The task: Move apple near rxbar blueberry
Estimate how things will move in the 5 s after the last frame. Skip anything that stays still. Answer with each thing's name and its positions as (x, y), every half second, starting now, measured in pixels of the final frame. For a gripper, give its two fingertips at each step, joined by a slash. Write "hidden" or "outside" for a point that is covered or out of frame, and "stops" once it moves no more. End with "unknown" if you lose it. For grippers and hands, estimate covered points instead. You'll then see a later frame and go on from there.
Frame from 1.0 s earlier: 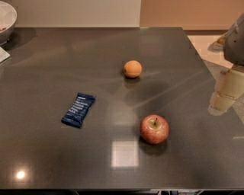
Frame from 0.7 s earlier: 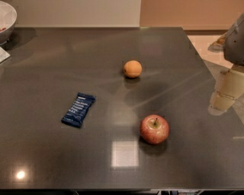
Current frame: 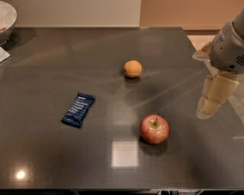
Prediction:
red apple: (154, 129) (154, 129) (154, 129) (154, 129) (154, 129) (153, 128) (148, 119) (138, 108) (128, 97) (118, 99) (109, 102)
robot gripper: (202, 117)/(193, 57) (189, 130)/(177, 70) (177, 145)/(161, 85) (172, 156)/(154, 95) (172, 162)/(150, 101) (158, 144)/(148, 113) (152, 133)/(143, 104) (141, 121)/(134, 94) (130, 109)/(125, 84) (120, 112)/(116, 87) (111, 115)/(107, 90)

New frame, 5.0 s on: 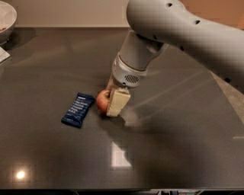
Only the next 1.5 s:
red apple: (109, 102) (104, 104) (100, 104) (100, 104)
robot gripper: (111, 115)/(107, 90) (106, 116)/(101, 91) (102, 117)/(98, 92) (102, 117)/(98, 92)

